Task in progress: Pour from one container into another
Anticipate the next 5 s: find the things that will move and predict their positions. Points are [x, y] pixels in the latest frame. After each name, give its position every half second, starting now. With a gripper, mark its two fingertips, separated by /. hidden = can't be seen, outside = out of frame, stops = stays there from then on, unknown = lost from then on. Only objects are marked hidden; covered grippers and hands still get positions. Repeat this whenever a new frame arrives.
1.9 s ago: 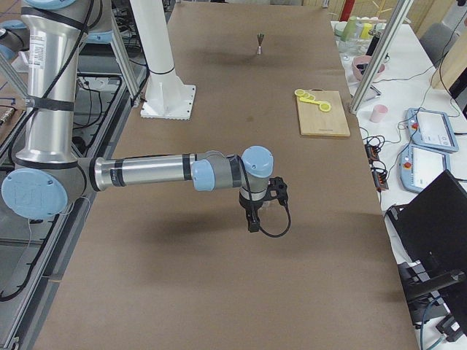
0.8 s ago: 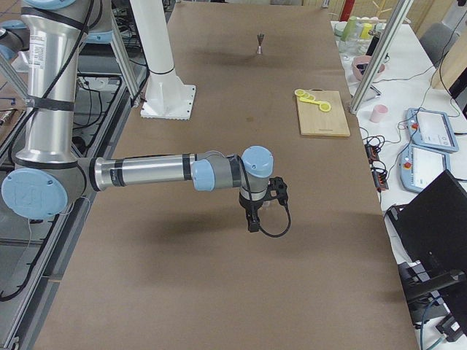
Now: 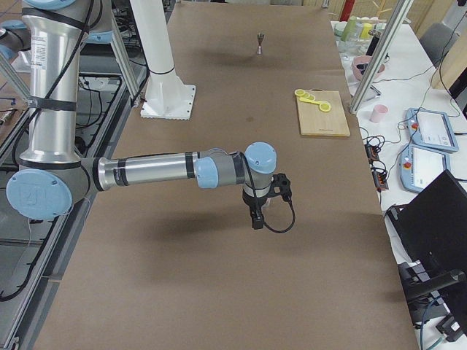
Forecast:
robot's left gripper: outside outside outside outside outside outside outside outside/[268, 6] [266, 6]/[264, 14] [266, 16]/[263, 23] [267, 24]/[265, 31]
robot's right gripper: [249, 203]/[255, 226] [253, 198]/[260, 220] [251, 199]/[262, 219] [250, 200]/[266, 216] [245, 201]/[264, 213] [252, 194]/[270, 206] [259, 190]/[277, 201] [257, 191]/[274, 204] [261, 186]/[278, 199] [264, 188]/[281, 200] [261, 191]/[277, 202]

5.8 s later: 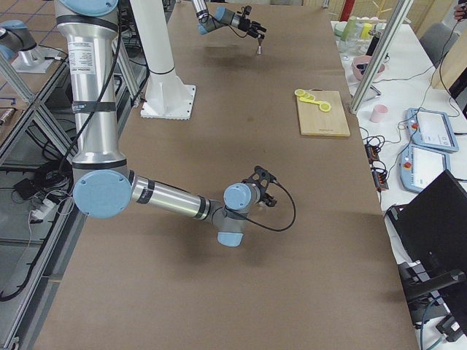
robot's left gripper: [266, 31]/[264, 38] [265, 32]/[263, 39] [265, 35]/[263, 42] [265, 39]/[263, 45] [264, 40]/[262, 46] [263, 41]/[262, 48] [263, 42]/[262, 48] [264, 44]/[263, 48] [264, 46]/[263, 47] [264, 45]/[263, 47] [261, 49]/[261, 51]
robot's right gripper: [256, 186]/[272, 198] [252, 190]/[269, 202] [260, 188]/[277, 200] [264, 188]/[281, 201] [261, 188]/[277, 201] [260, 190]/[275, 202] [263, 193]/[272, 200] [263, 186]/[271, 192] [267, 168]/[276, 174] [277, 150]/[287, 155] [282, 138]/[292, 143]

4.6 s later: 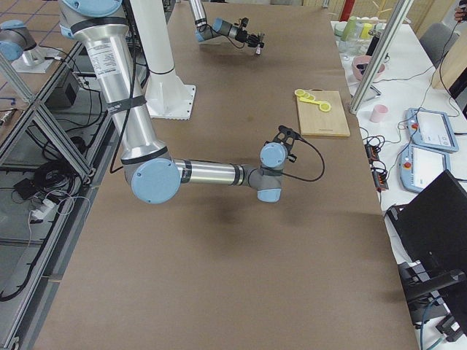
steel jigger: [260, 44] [257, 49] [254, 54] [252, 59] [251, 63] [255, 67] [258, 71] hidden hidden hidden hidden
robot's left gripper: [263, 45]/[263, 47] [261, 50]/[261, 51] [259, 53]/[258, 55] [254, 64]/[252, 65] [255, 68]/[253, 69] [259, 72]/[256, 73] [262, 78]/[258, 79] [265, 80]/[261, 80] [267, 85]/[263, 85] [270, 90]/[266, 90] [270, 92]/[267, 93]
robot's right gripper: [278, 148]/[288, 153] [283, 137]/[292, 141] [284, 127]/[293, 131] [281, 121]/[291, 125] [280, 111]/[290, 115] [281, 104]/[291, 107] [277, 95]/[287, 98] [271, 88]/[280, 91] [264, 81]/[274, 84] [260, 79]/[270, 81] [259, 80]/[269, 82]

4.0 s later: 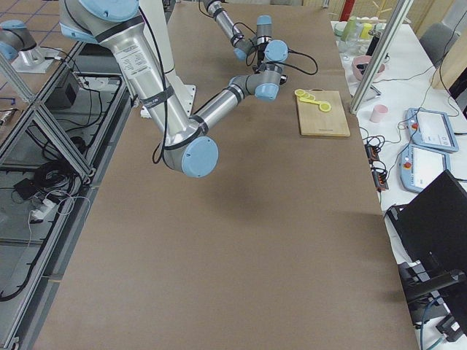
robot's left gripper: [267, 85]/[263, 85] [270, 90]/[266, 90] [270, 92]/[267, 93] stops

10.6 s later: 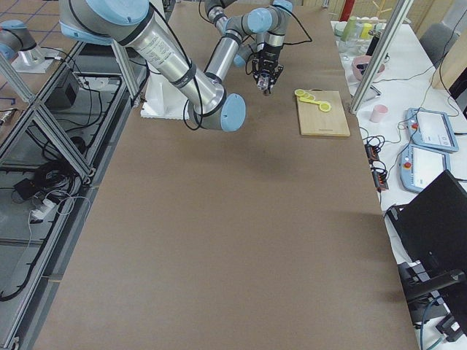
steel jigger: [267, 85] hidden hidden hidden hidden hidden [260, 50] [259, 41] [261, 33] [261, 27] [259, 24]
small clear glass cup: [263, 82] [265, 87] [266, 92] [267, 101] [268, 113] [268, 133] [267, 153] [264, 171] [267, 192] [269, 200] [269, 192]
robot's left gripper: [269, 94]/[265, 94] [269, 93]/[265, 94] [268, 92]/[264, 92] [267, 87]/[263, 88] [266, 78]/[262, 79] [263, 66]/[260, 66] [262, 55]/[259, 56] [263, 46]/[260, 48] [265, 34]/[264, 36] [266, 26]/[266, 28] [263, 24]/[262, 25]
robot's right gripper: [257, 84]/[267, 87] [259, 86]/[270, 88] [261, 92]/[271, 93] [262, 103]/[272, 105] [262, 114]/[273, 115] [264, 129]/[275, 131] [266, 151]/[276, 155] [267, 167]/[276, 173] [268, 190]/[277, 198] [271, 192]/[279, 201] [272, 183]/[279, 191]

